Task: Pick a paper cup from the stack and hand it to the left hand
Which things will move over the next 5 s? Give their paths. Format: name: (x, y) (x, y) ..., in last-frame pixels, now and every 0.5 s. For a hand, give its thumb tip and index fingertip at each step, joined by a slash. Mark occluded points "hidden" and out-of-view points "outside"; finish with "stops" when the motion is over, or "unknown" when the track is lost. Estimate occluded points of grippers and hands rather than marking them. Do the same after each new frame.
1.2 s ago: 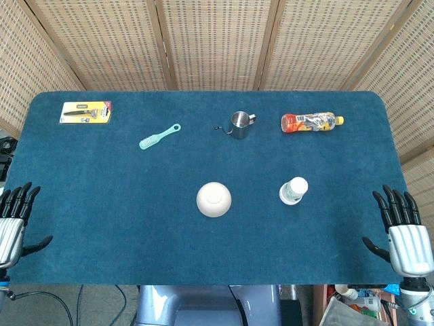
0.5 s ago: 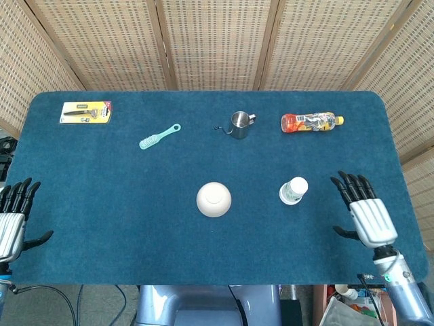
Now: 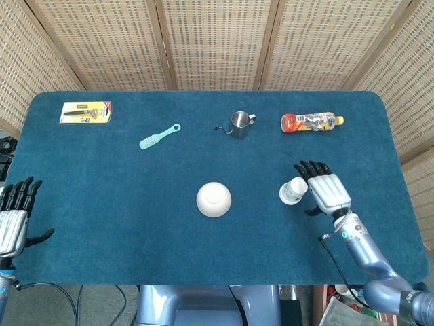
stack of white paper cups: (294, 191) (294, 191) (294, 191) (287, 188) (259, 179) (230, 175) (215, 174) stops
single white paper cup: (293, 192) (293, 192) (293, 192) (286, 189) (256, 180) (226, 176) (212, 175) stops
left robot hand: (54, 230)/(41, 181) (57, 230)/(46, 181) (57, 230)/(46, 181) (58, 224)/(46, 175) (73, 194)/(65, 147) (127, 172)/(129, 142) (176, 170)/(179, 154) (187, 172)/(190, 159) (190, 175)/(192, 162) (194, 175)/(197, 167) (196, 175)/(199, 168)
right robot hand: (305, 211)/(294, 166) (302, 206)/(292, 169) (297, 203)/(291, 176) (288, 198)/(287, 176) (260, 188)/(263, 167) (232, 183)/(237, 163) (218, 180)/(224, 161) (217, 179)/(223, 160) (219, 178)/(225, 160) stops

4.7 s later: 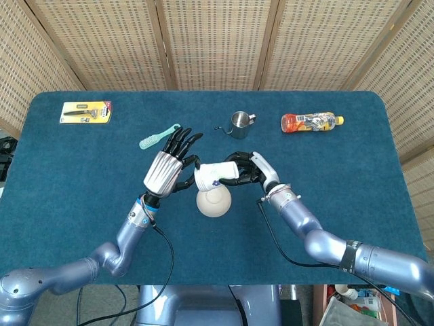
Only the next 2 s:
stack of white paper cups: (216, 175) (218, 174) (230, 169) (250, 168) (262, 174)
single white paper cup: (213, 175) (214, 175) (196, 170) (162, 167) (136, 169)
left robot hand: (195, 175)/(199, 168) (196, 175)/(200, 168) (178, 169)/(181, 162) (146, 165)/(147, 158) (121, 166)/(123, 160)
right robot hand: (220, 181)/(225, 162) (221, 180)/(227, 161) (232, 175)/(238, 156) (249, 174)/(255, 156) (260, 181)/(267, 162)

